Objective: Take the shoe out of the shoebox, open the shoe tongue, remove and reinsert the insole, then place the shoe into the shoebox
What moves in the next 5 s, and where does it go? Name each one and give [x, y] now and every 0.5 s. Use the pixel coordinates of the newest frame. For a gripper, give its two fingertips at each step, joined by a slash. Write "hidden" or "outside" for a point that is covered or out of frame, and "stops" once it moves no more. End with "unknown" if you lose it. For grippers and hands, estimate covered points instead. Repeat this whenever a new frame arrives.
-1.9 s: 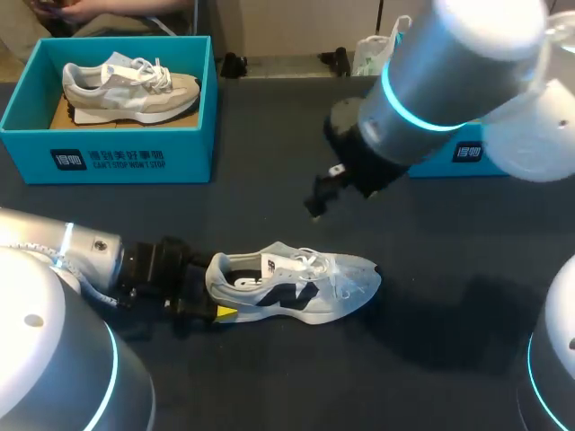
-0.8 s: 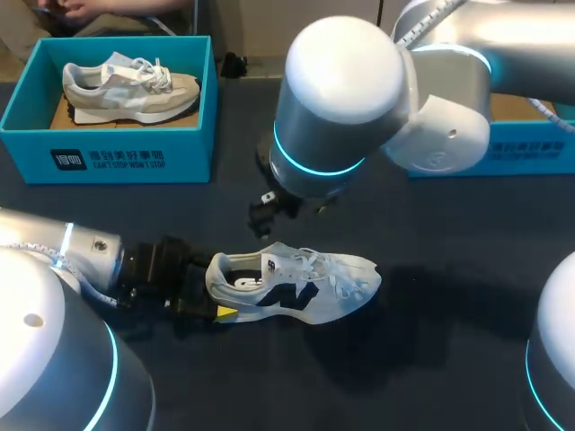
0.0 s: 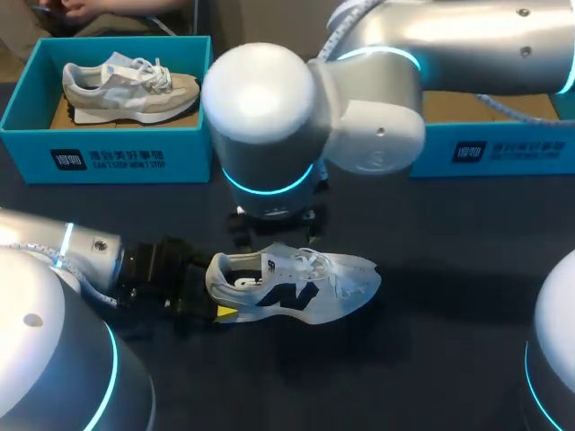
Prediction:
robot's right gripper: [253, 247]/[306, 239] [255, 265]/[305, 257] [258, 279]/[306, 270] [272, 276]/[314, 263] [289, 260]/[297, 257] [308, 253]/[309, 253] [341, 249]/[343, 249] [364, 265]/[366, 265] [361, 277]/[382, 272] [356, 255]/[383, 246] [330, 225]/[375, 206]

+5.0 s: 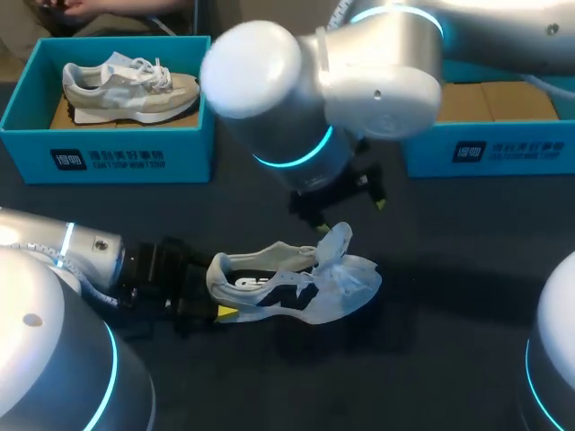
robot's right gripper: [330, 225]/[375, 206] [285, 199]/[324, 160] [252, 194]/[265, 160] [247, 208]/[247, 207] [262, 245]/[262, 245] [267, 272]/[267, 272] [271, 282]/[273, 269] [266, 293]/[272, 268] [269, 290]/[270, 288] [271, 285]/[271, 285] [279, 271]/[279, 270]

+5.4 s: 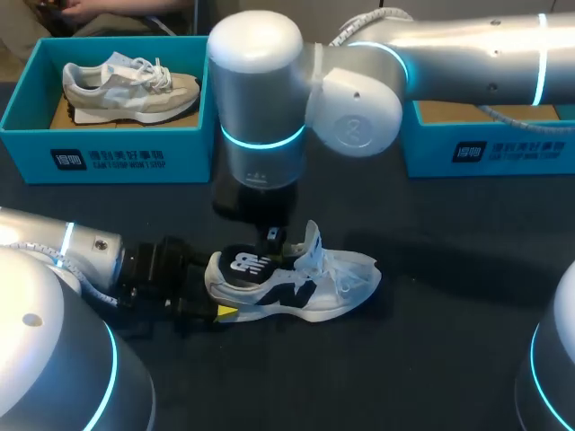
black insole: [288, 277] [283, 268] [267, 263] [261, 262] [259, 261] [259, 261] [259, 261] [257, 259] [252, 254] [247, 238] [239, 208]
robot's right gripper: [276, 258]/[276, 257] [275, 245]/[275, 244] [254, 242]/[254, 242] [244, 243]/[245, 240] [235, 236]/[248, 217] [233, 240]/[248, 226] [234, 249]/[242, 239] [231, 259]/[237, 250] [229, 256]/[229, 255] [211, 221]/[212, 220] [200, 186]/[201, 186]

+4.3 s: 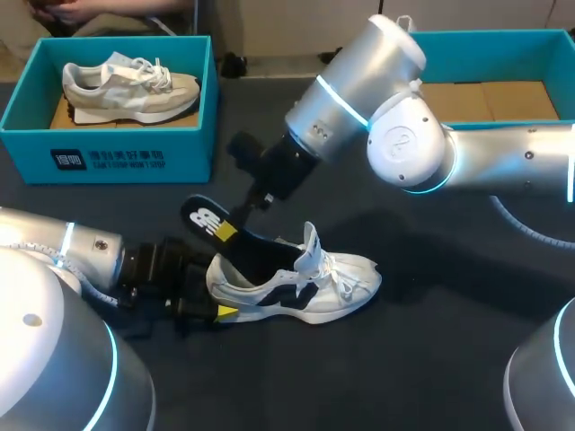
black insole: [250, 251] [242, 220] [234, 190] [231, 175] [228, 158] [235, 127] [250, 94] [265, 92] [278, 92] [300, 85] [315, 86]
robot's right gripper: [219, 237]/[219, 236] [203, 199]/[204, 198] [197, 166]/[197, 165] [195, 152]/[195, 152] [192, 142]/[192, 141] [199, 88]/[199, 88] [229, 51]/[229, 51] [248, 51]/[248, 52] [269, 43]/[269, 43] [289, 24]/[290, 25] [300, 15]/[300, 17]

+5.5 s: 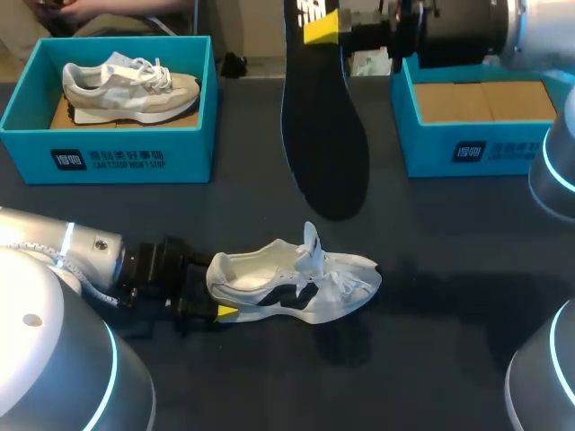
black insole: [324, 105] [324, 135] [335, 147] [340, 149] stops
robot's left gripper: [237, 275]/[236, 310] [237, 275]/[236, 310] [237, 275]/[236, 310] [237, 275]/[236, 310] [236, 274]/[235, 314] [226, 268]/[224, 308] [214, 261]/[210, 301] [213, 254]/[208, 294] [213, 242]/[209, 281] [218, 236]/[213, 274] [226, 237]/[220, 275]
robot's right gripper: [304, 39]/[304, 40] [307, 74]/[307, 75] [317, 85]/[317, 86] [321, 88]/[322, 90] stops

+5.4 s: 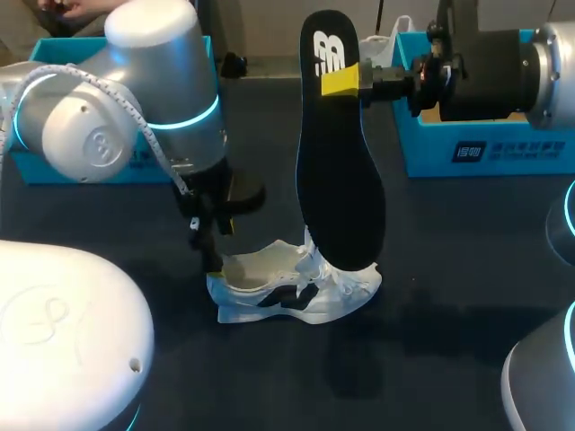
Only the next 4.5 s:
white sneaker with black logo: [294, 284] [294, 284] [294, 284] [294, 284] [294, 284] [293, 281] [290, 275] [290, 264] [288, 258] [279, 248]
robot's left gripper: [227, 236]/[220, 275] [231, 234]/[225, 274] [251, 227]/[248, 267] [268, 230]/[268, 267] [279, 241]/[280, 273] [282, 264]/[282, 269] [281, 256]/[281, 257] [286, 242]/[285, 244] [283, 246]/[282, 247] [280, 228]/[279, 229]

